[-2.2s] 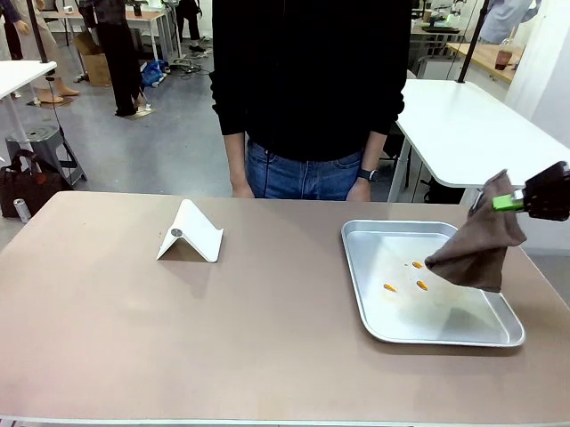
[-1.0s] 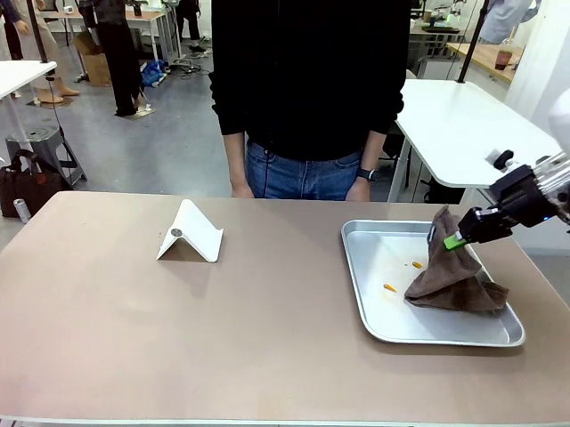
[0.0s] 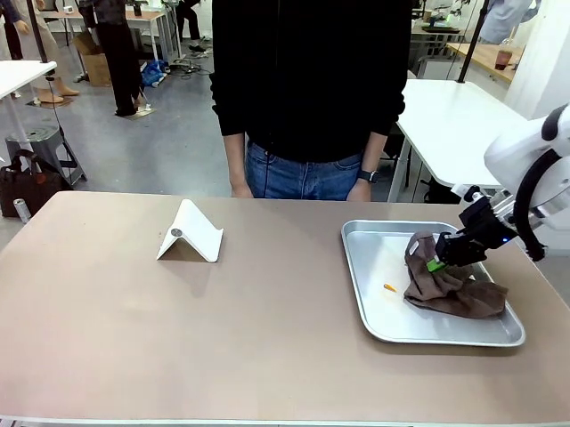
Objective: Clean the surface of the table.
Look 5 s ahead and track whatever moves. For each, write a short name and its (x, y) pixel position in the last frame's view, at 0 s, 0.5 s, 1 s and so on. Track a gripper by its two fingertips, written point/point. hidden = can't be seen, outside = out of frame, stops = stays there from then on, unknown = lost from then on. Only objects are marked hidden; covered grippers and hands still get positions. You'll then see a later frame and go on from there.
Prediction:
brown cloth: (449, 281) (436, 280) (421, 279) (395, 281) (400, 279) (429, 275) (431, 266) (460, 227) (527, 214) (554, 227) (551, 227)
robot's right gripper: (430, 270)/(429, 270) (421, 270)/(420, 269) (397, 272)/(396, 271) (374, 275)/(373, 274) (381, 272)/(379, 271) (422, 262)/(420, 261) (429, 245)/(427, 244) (461, 198)/(461, 196) (554, 164)/(555, 162) outside outside

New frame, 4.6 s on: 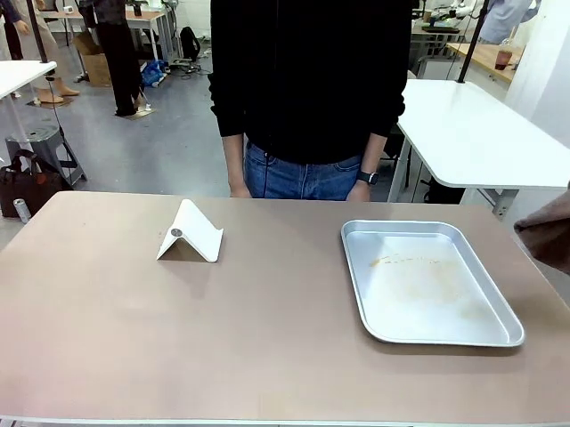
brown cloth: (556, 230) (550, 227) (499, 218) (460, 229) (448, 241) (441, 246) (435, 251) (430, 254) (418, 255) (395, 256) (390, 257)
robot's right gripper: outside outside (503, 179)/(503, 177) (466, 203)/(466, 201) (456, 213)/(456, 212) (439, 226)/(439, 225) (417, 243)/(416, 242) (407, 257)/(406, 257) (390, 259)/(389, 259) (365, 265)/(364, 264) (361, 266)/(361, 266)

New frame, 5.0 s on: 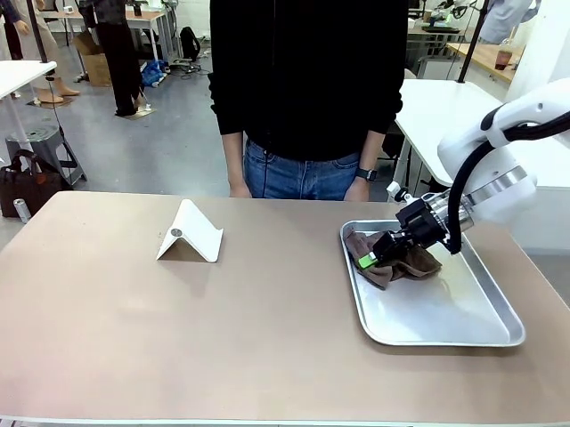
brown cloth: (390, 257) (400, 254) (425, 246) (433, 239) (488, 217) (534, 202) (556, 218) (551, 216) (551, 216) (551, 216) (547, 209)
robot's right gripper: (361, 266)/(361, 266) (376, 259)/(375, 259) (405, 248)/(405, 247) (423, 239)/(423, 238) (497, 179)/(499, 178) (559, 156)/(563, 154) outside outside outside outside outside

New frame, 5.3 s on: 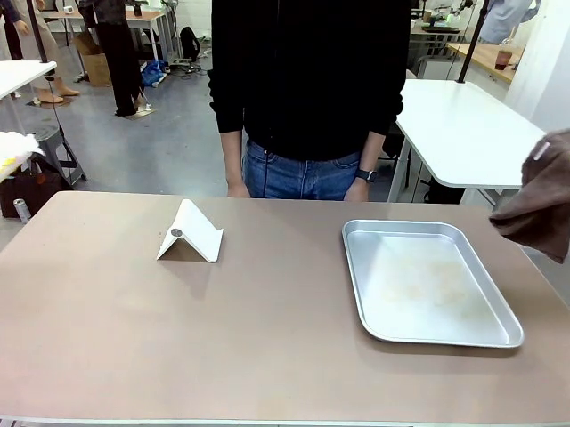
brown cloth: (541, 199) (484, 200) (427, 200) (370, 201) (338, 211) (305, 222) (301, 241) (298, 261) (299, 267) stops
pink lint roller with black handle: (7, 153) (27, 157) (46, 161) (66, 165) (105, 178) (144, 190) (160, 195) (176, 200) (183, 212) (189, 225) (197, 221)
robot's left gripper: outside outside (24, 134)/(24, 144) (34, 141)/(33, 151) (84, 151)/(82, 159) (127, 169)/(123, 175) (152, 168)/(146, 173) (167, 177)/(160, 181) (176, 187)/(168, 190) (182, 203)/(173, 205) (194, 197)/(185, 199)
robot's right gripper: (563, 159)/(566, 157) (457, 168)/(459, 166) (380, 176)/(381, 175) (373, 178)/(374, 177) (351, 186)/(351, 185) (305, 202)/(305, 202) (299, 228)/(299, 227) (304, 249)/(304, 249) (313, 263)/(312, 262) stops

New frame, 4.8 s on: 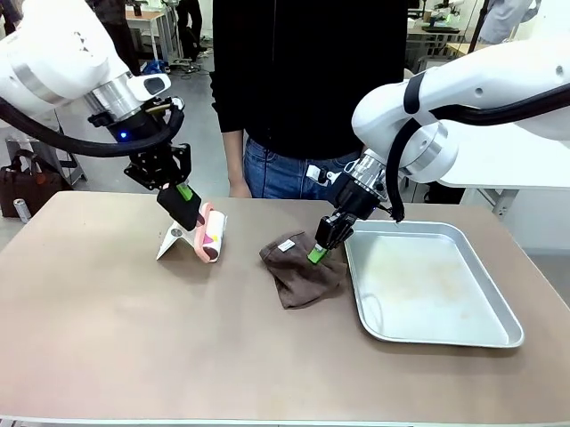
robot's left gripper: (190, 200)/(181, 202) (199, 198)/(190, 200) (200, 203)/(191, 205) (199, 201)/(190, 204) (199, 201)/(190, 203) (195, 200)/(186, 203) (191, 200)/(183, 204) (188, 203)/(180, 207) (185, 205)/(177, 209) (188, 198)/(159, 216) (185, 196)/(156, 213)

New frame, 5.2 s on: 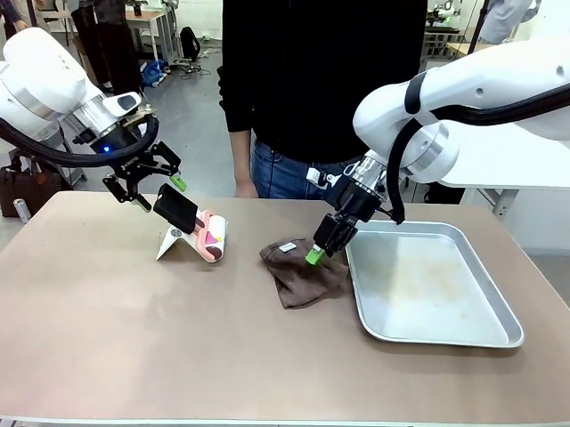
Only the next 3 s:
robot's left gripper: (184, 192)/(153, 211) (160, 158)/(131, 181) (65, 93)/(45, 134) outside outside outside outside
robot's right gripper: (319, 264)/(309, 262) (346, 230)/(329, 224) (397, 190)/(390, 168) (460, 171)/(484, 127) (449, 184)/(471, 136) (445, 191)/(463, 143) (445, 191)/(464, 143)

